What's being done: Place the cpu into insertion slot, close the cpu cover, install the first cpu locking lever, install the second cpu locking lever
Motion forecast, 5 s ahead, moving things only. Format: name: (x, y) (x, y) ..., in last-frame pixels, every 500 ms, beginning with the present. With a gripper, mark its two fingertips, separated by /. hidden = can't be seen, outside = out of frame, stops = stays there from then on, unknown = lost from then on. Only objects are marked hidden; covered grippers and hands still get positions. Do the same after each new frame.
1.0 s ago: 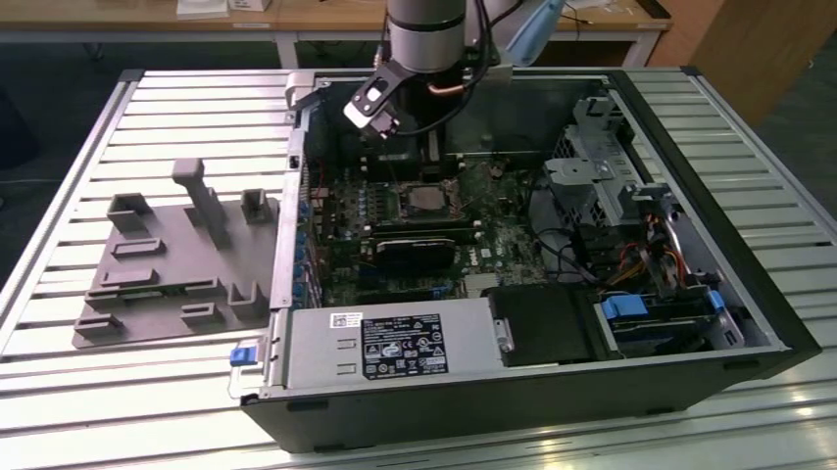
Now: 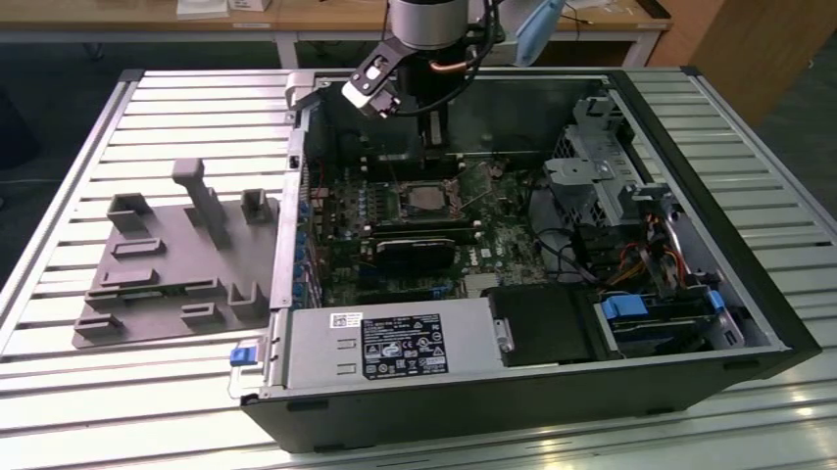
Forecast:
gripper: (433, 176)/(433, 176) (433, 176)/(433, 176) (433, 175)/(433, 175) (435, 175)/(435, 174) (443, 174)/(443, 174) (452, 174)/(452, 174) (465, 173)/(465, 173) (478, 172)/(478, 172) (491, 171)/(491, 171) (498, 171)/(498, 171) (501, 173)/(501, 173)

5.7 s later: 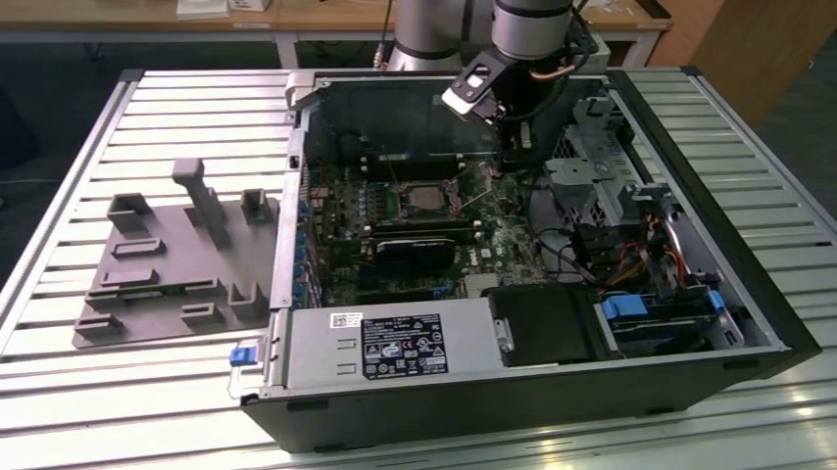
metal cpu locking lever: (475, 200) (475, 200) (475, 200) (475, 200) (475, 200) (472, 197) (470, 196) (469, 195) (466, 194) (459, 192) (453, 191)
gripper: (504, 178)/(503, 177) (504, 182)/(503, 181) (503, 184)/(503, 184) (503, 184)/(503, 184) (497, 184)/(497, 184) (491, 185)/(491, 185) (484, 185)/(484, 185) (483, 185)/(483, 185) (480, 185)/(480, 185) (472, 186)/(472, 186) (464, 186)/(464, 186)

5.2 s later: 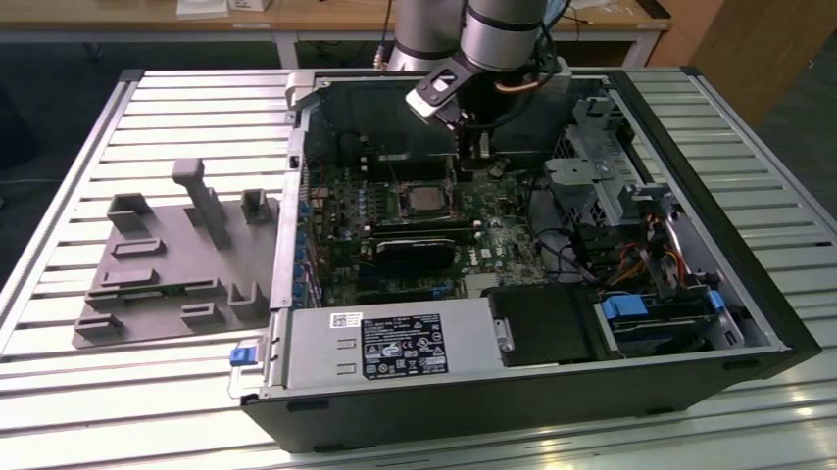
metal cpu locking lever: (450, 191) (439, 205) (434, 211) stops
gripper: (461, 186)/(461, 186) (458, 187)/(458, 187) (458, 187)/(458, 187) (457, 188)/(457, 188) (451, 189)/(451, 189) (442, 190)/(441, 190) (438, 192)/(438, 192) (436, 196)/(436, 196) stops

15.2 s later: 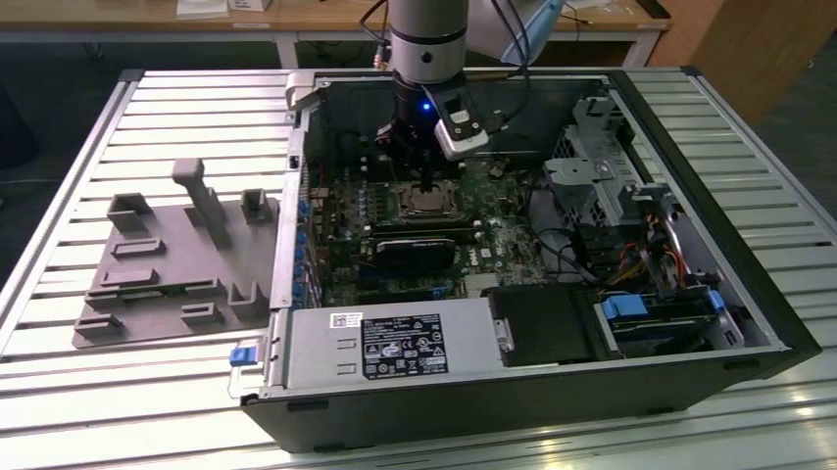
gripper: (427, 194)/(427, 194) (427, 194)/(427, 194) (422, 194)/(422, 194) (413, 195)/(412, 194) (402, 195)/(402, 195) (393, 196)/(393, 196) (389, 196)/(389, 196) (388, 194)/(388, 194) (389, 191)/(389, 191) (388, 190)/(388, 190) (386, 184)/(385, 184)

